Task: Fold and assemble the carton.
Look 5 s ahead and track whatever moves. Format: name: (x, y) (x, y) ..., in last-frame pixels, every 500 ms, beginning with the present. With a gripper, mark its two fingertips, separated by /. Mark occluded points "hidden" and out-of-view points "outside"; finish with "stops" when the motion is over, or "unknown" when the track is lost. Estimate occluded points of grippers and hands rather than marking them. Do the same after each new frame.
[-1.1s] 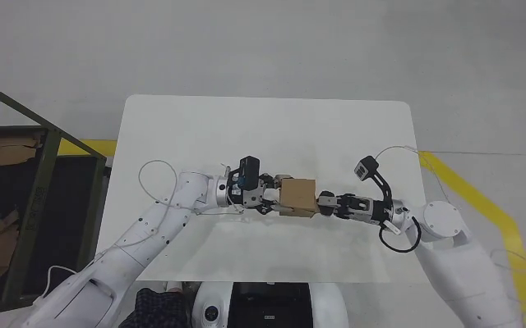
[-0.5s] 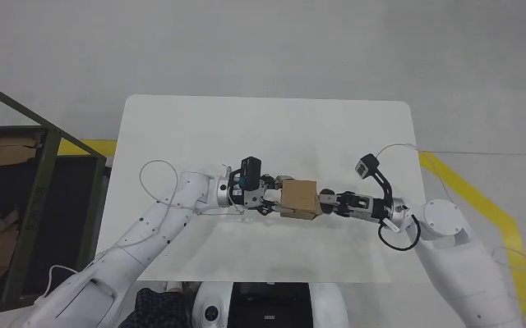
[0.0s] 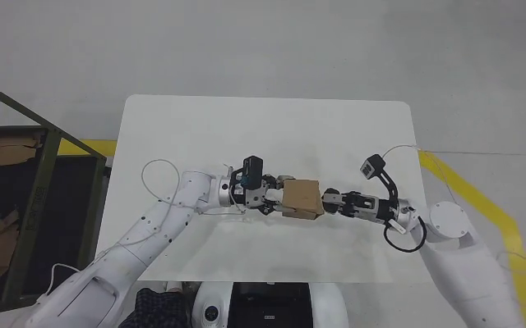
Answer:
brown cardboard carton: (302, 199) (300, 195) (299, 196) (298, 196) (294, 195) (286, 197) stops
robot's left gripper: (296, 181)/(296, 209) (294, 178)/(295, 205) (294, 179)/(294, 206) (294, 180)/(294, 207) (288, 180)/(290, 206) (279, 183)/(281, 207) (275, 170)/(278, 218) (242, 140)/(259, 184) (217, 128)/(243, 160) (210, 129)/(237, 156) (197, 123)/(227, 146)
robot's right gripper: (321, 197)/(321, 197) (321, 206)/(321, 207) (317, 207)/(316, 207) (314, 205)/(314, 205) (322, 204)/(322, 205) (319, 210)/(319, 210) (322, 207)/(322, 207) (344, 173)/(344, 173) (374, 146)/(379, 143) (376, 149)/(411, 132) (375, 151)/(414, 132)

